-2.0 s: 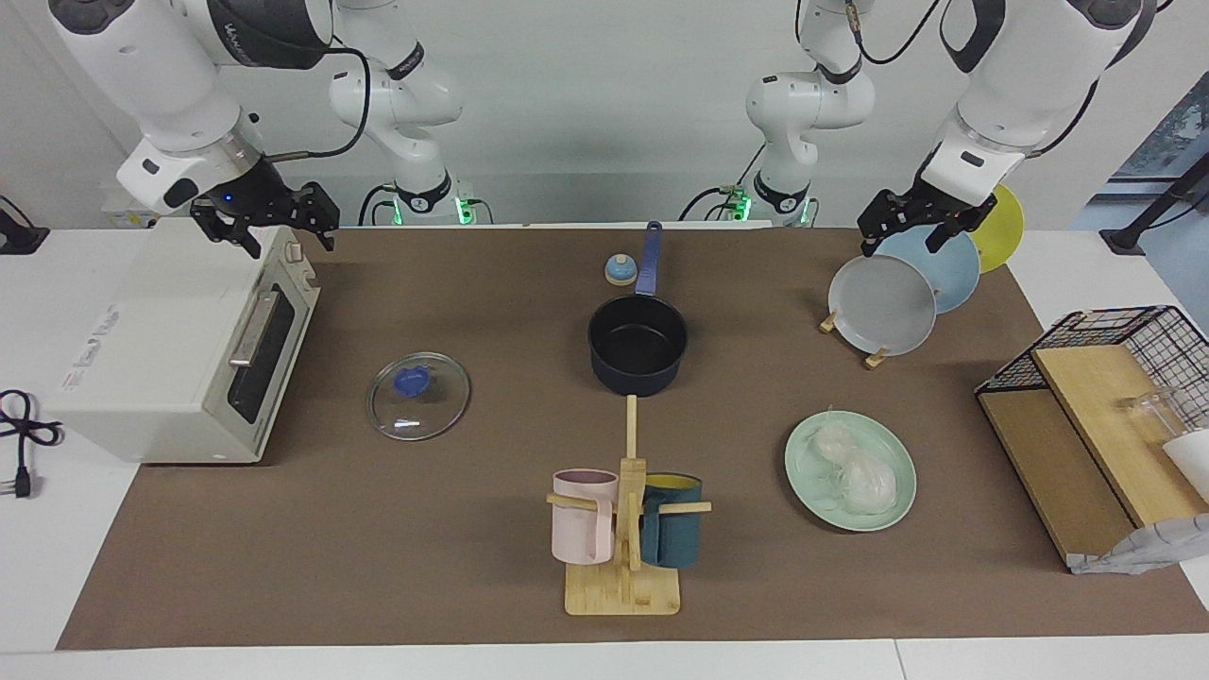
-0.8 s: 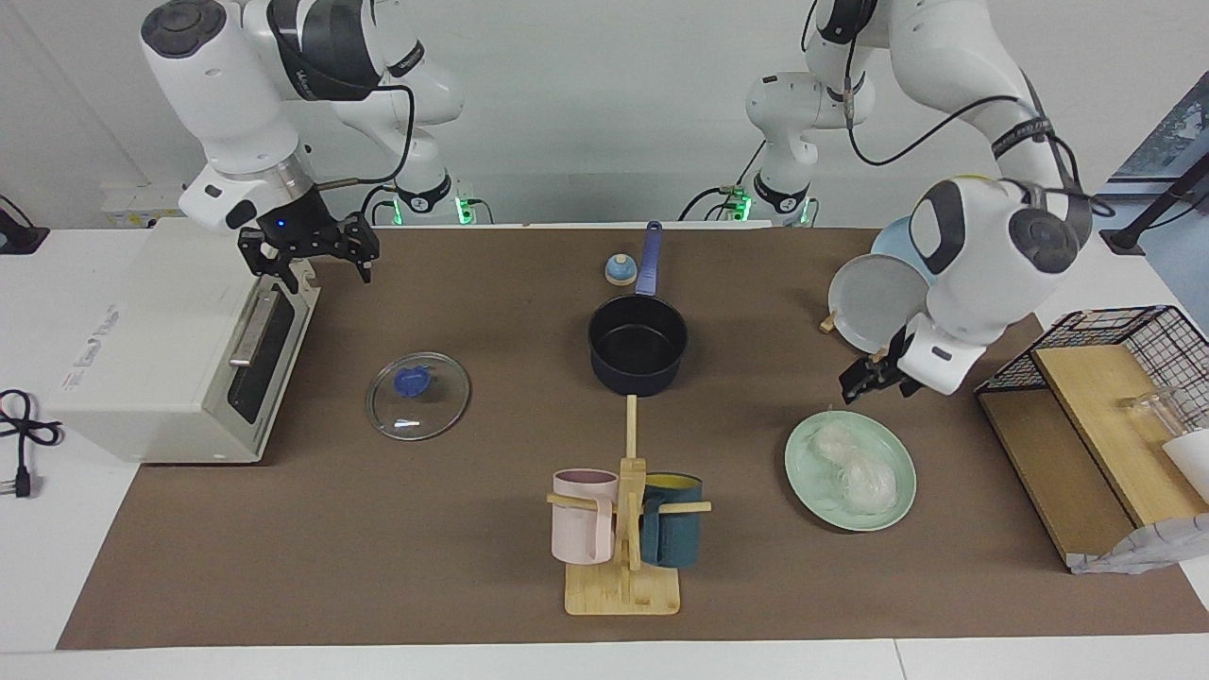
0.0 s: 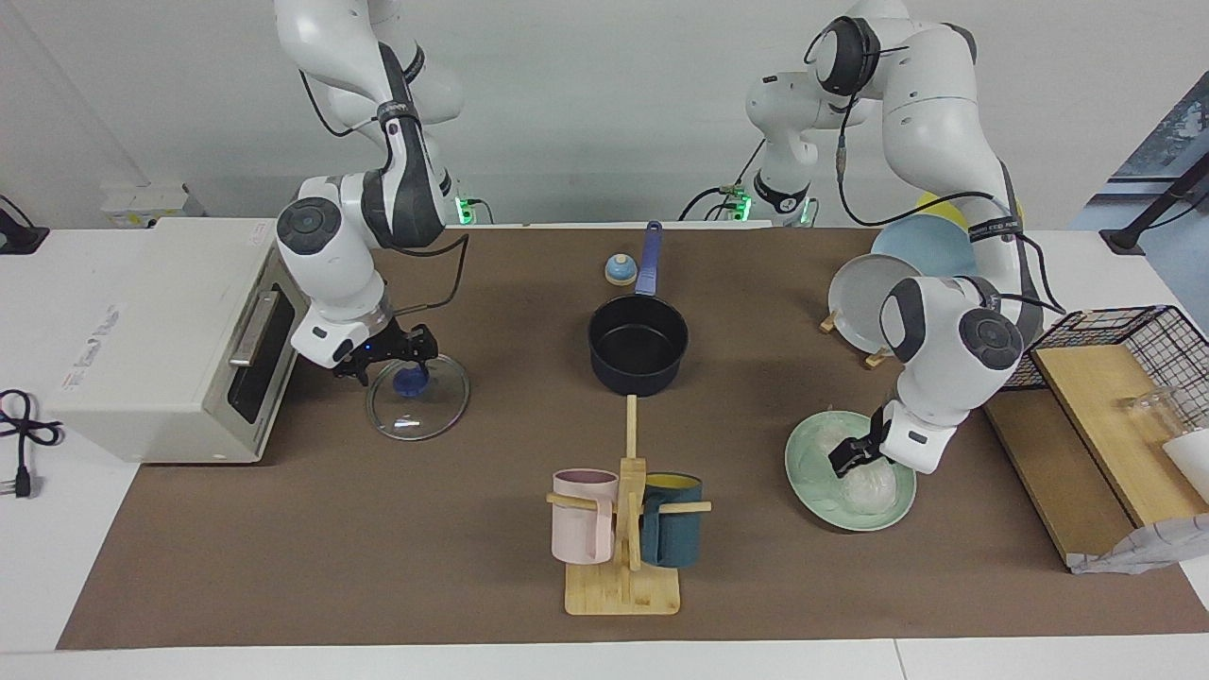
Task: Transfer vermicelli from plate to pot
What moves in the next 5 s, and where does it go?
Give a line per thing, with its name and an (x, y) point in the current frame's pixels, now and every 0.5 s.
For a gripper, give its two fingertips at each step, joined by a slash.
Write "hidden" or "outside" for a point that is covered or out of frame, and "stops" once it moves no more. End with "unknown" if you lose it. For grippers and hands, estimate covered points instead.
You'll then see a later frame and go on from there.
white vermicelli bundle: (856, 470) (854, 467) (782, 382) (710, 299) (642, 320) (642, 344) stops
glass lid with blue knob: (419, 395) (419, 395) (419, 395) (419, 395) (414, 389) (406, 361) (436, 343) (511, 333) (600, 325) (640, 329) (639, 332)
robot's left gripper: (843, 475)/(890, 461) (855, 479)/(875, 473) (858, 422)/(868, 418) (704, 295)/(716, 292) (632, 318)/(643, 315) (637, 349)/(647, 346) (633, 354)/(661, 347) (787, 319)/(841, 309) (871, 269)/(930, 266) (876, 262)/(937, 258) (878, 261)/(940, 256)
robot's right gripper: (368, 382)/(423, 371) (385, 387)/(438, 375) (388, 389)/(440, 378) (397, 390)/(433, 382) (392, 384)/(429, 374) (382, 352)/(423, 342) (399, 334)/(441, 323) (492, 319)/(533, 312) (590, 311)/(628, 306) (626, 312)/(662, 309) (625, 316)/(660, 313)

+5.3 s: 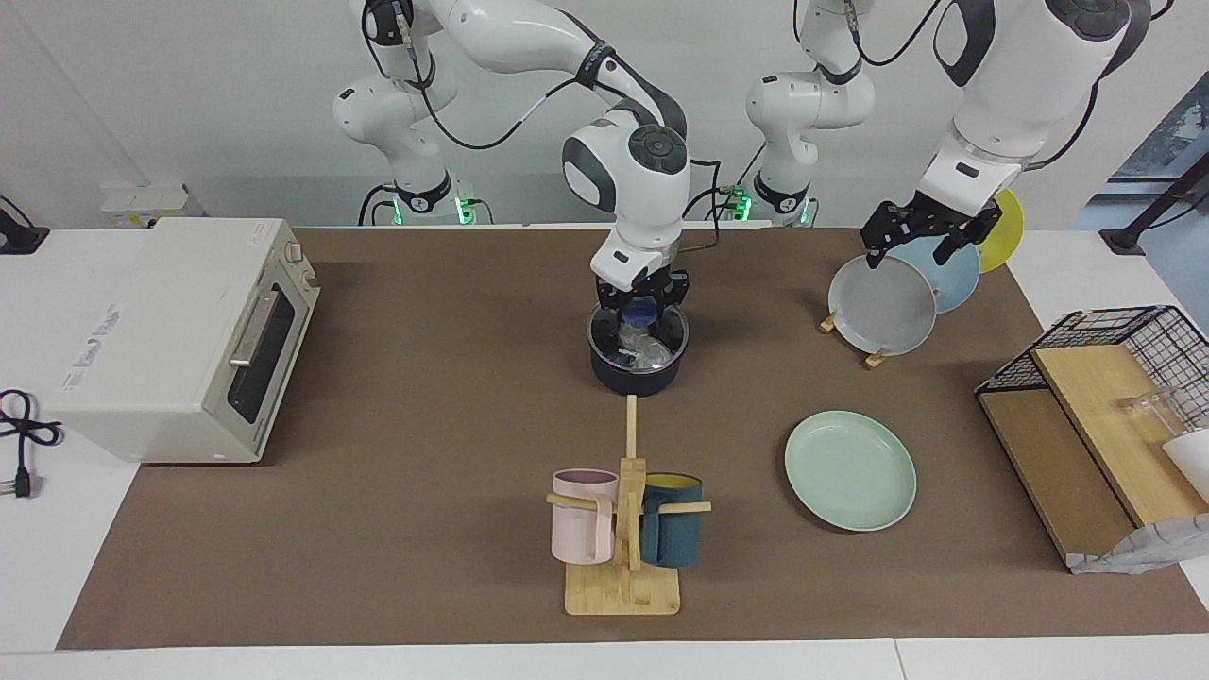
robot's right gripper: (621, 320)/(656, 318) (622, 324)/(658, 322) (612, 324)/(662, 321) (482, 314)/(545, 312) (340, 268)/(409, 266) (307, 269)/(373, 268) (289, 263)/(355, 262) stops

